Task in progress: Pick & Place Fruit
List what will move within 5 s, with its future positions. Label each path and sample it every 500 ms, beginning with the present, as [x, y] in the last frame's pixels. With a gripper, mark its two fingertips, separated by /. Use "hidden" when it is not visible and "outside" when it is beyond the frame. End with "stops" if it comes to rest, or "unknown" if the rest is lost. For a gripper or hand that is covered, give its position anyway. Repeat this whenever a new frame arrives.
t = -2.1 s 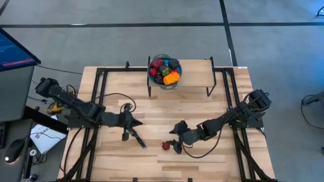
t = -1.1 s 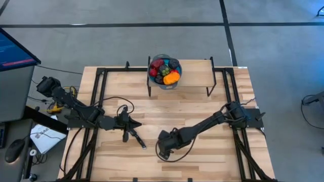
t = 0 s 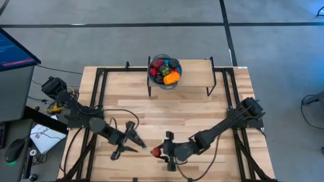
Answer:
red pomegranate: [156, 152] [155, 153] [153, 154] [151, 151] [149, 147] [154, 117] [159, 86] [164, 56] [168, 61] [172, 66] [173, 67]
robot's left gripper: [140, 146]/[138, 150] [154, 156]/[148, 169] [157, 150]/[153, 162] [157, 151]/[154, 159] [154, 145]/[153, 153] [146, 121]/[148, 129] [153, 75]/[157, 81] [164, 54]/[168, 58] [169, 59]/[174, 65] [163, 56]/[167, 65] [145, 94]/[145, 104]
robot's right gripper: [156, 156]/[156, 149] [155, 164]/[153, 157] [153, 160]/[150, 152] [152, 158]/[150, 150] [157, 156]/[155, 144] [166, 145]/[169, 134] [165, 142]/[168, 133] [162, 139]/[166, 130] [162, 139]/[166, 130] [162, 139]/[166, 130] [156, 153]/[156, 142]

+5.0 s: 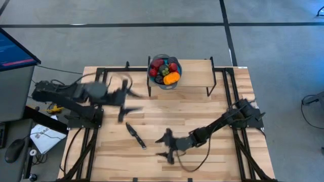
black knife: [136, 135] [136, 135] [136, 135] [136, 135] [136, 135] [137, 135] [146, 140] [163, 143] [181, 134] [188, 99] [193, 77]
robot's left gripper: [145, 94]/[145, 104] [129, 123]/[128, 130] [129, 125]/[129, 130] stops
robot's right gripper: [156, 153]/[156, 142] [140, 154]/[142, 142] [132, 143]/[136, 133] [132, 141]/[137, 132] [138, 139]/[141, 132] [142, 137]/[143, 134] [149, 144]/[150, 141] [166, 147]/[168, 144] [184, 145]/[186, 143] [198, 110]/[201, 109] [193, 79]/[196, 78]

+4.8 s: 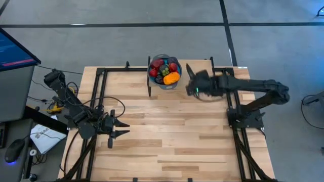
robot's left gripper: [130, 126]/[130, 131] [130, 126]/[130, 131] [130, 126]/[130, 131] [130, 126]/[130, 131] [127, 118]/[128, 122] [126, 110]/[126, 115] [121, 102]/[121, 104] [118, 102]/[118, 103] [123, 108]/[123, 108] [128, 108]/[128, 108] [129, 111]/[129, 111]
robot's right gripper: [195, 85]/[198, 84] [193, 78]/[197, 77] [189, 77]/[196, 75] [190, 76]/[198, 72] [199, 111]/[200, 103] [200, 116]/[200, 114] [205, 113]/[205, 113] stops

